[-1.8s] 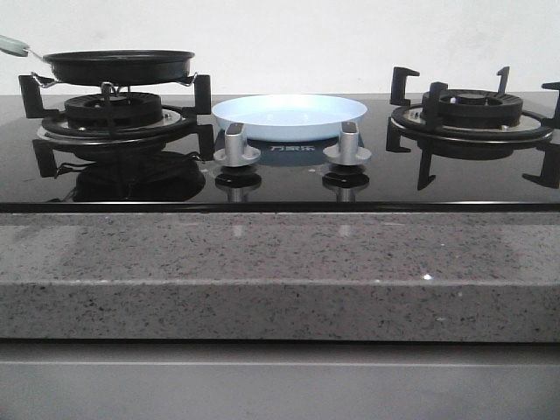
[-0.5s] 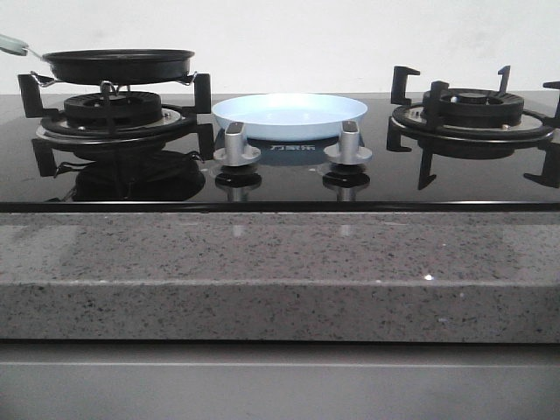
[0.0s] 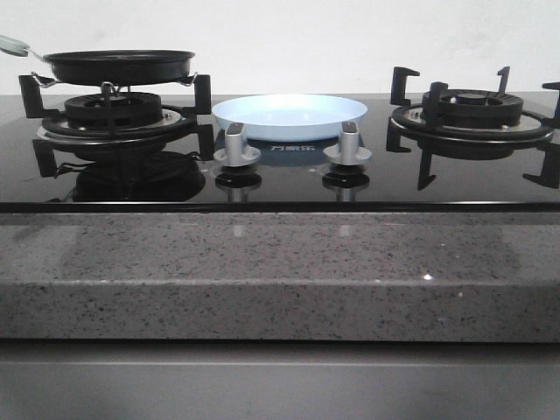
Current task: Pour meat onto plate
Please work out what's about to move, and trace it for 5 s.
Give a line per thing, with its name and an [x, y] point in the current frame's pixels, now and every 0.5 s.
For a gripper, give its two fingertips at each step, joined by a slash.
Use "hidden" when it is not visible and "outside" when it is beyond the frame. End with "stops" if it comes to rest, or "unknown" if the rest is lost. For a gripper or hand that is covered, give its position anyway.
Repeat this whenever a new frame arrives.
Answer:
light blue plate: [290, 116] [290, 116] [290, 116] [290, 116] [290, 116] [290, 116] [290, 116] [290, 116] [288, 120] [292, 110] [298, 91]
robot's right gripper: outside outside outside outside [421, 8]/[455, 15] [361, 59]/[383, 63] [343, 95]/[363, 97] [344, 107]/[364, 109] [346, 112]/[361, 114] [347, 106]/[350, 106] [374, 43]/[377, 43]

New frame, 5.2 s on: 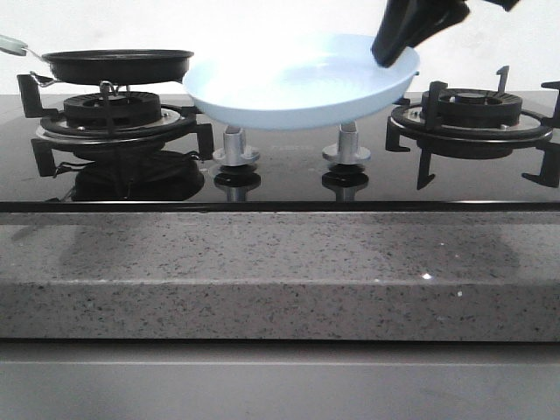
light blue plate: [300, 83] [297, 122] stops
black frying pan: [115, 66] [115, 66] [115, 66] [115, 66] [115, 66] [116, 66] [117, 64] [117, 57] [129, 28] [184, 1] [216, 25]
brown meat pieces: hidden hidden hidden hidden hidden hidden hidden [120, 57] [129, 29] [200, 4] [216, 50]
robot's right gripper: [375, 48]/[378, 48] [374, 94]/[377, 94] stops

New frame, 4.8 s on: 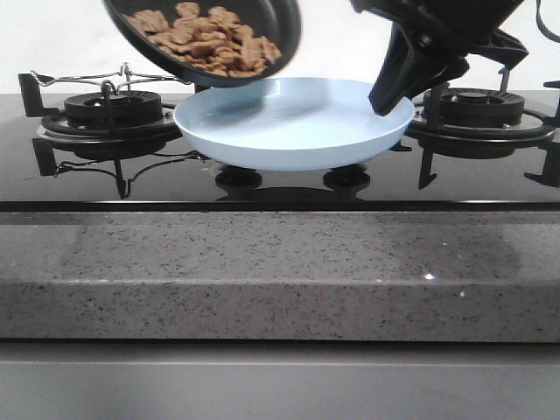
black frying pan: [200, 24] [238, 26] [255, 10] [205, 6] [155, 1] [131, 31] [119, 60] [116, 66] stops
brown meat pieces: [205, 41] [230, 61] [273, 112] [273, 117] [274, 122] stops

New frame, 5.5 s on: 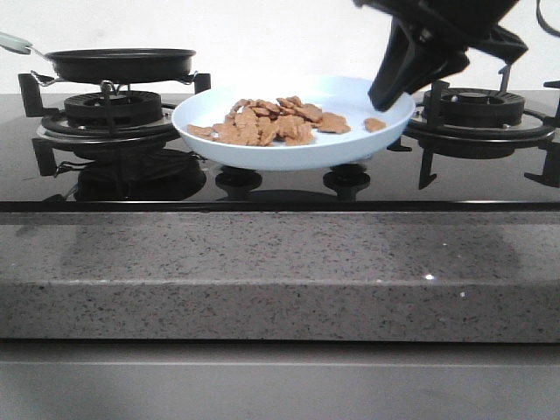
light blue plate: [293, 123] [306, 43] [288, 104] [286, 122] stops
brown meat pieces: [274, 122] [292, 40] [277, 104] [278, 121] stops
robot's right gripper: [371, 92]/[373, 92] [378, 25]/[380, 26] [348, 92]/[350, 93] [337, 86]/[357, 95] outside outside outside outside outside stops

